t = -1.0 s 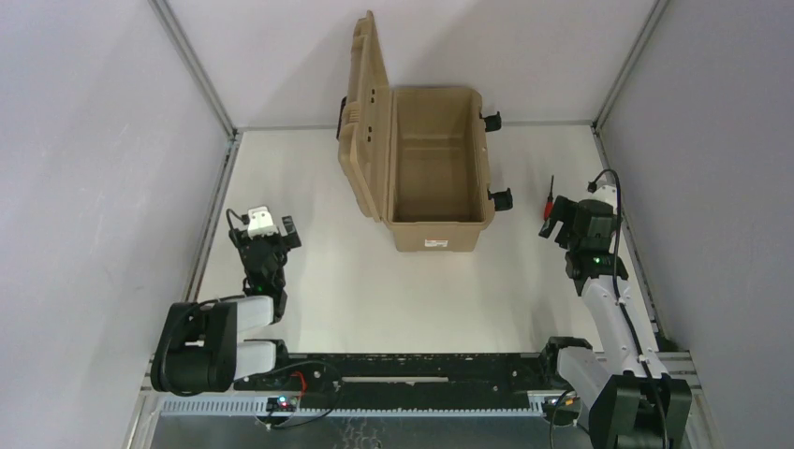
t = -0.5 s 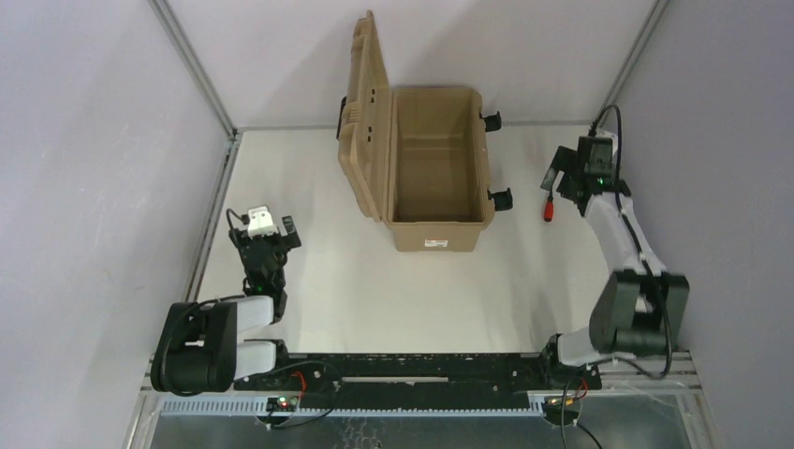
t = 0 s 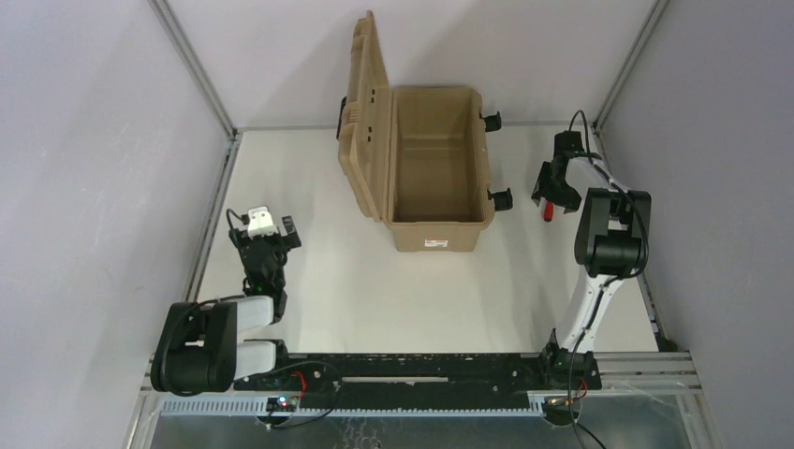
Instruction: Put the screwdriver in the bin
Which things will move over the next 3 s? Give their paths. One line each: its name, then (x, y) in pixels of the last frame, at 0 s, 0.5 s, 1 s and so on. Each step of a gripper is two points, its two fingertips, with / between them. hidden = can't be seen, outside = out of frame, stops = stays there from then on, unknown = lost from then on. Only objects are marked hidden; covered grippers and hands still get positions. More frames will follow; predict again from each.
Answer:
red-handled screwdriver: (550, 200) (553, 200) (557, 150) (494, 126) (439, 148) (429, 177) (423, 187)
right gripper: (535, 202)/(567, 211) (547, 205)/(556, 207) (550, 157)/(560, 160) (489, 136)/(500, 137) (434, 154)/(447, 155) (422, 171)/(449, 174) (419, 161)/(457, 164)

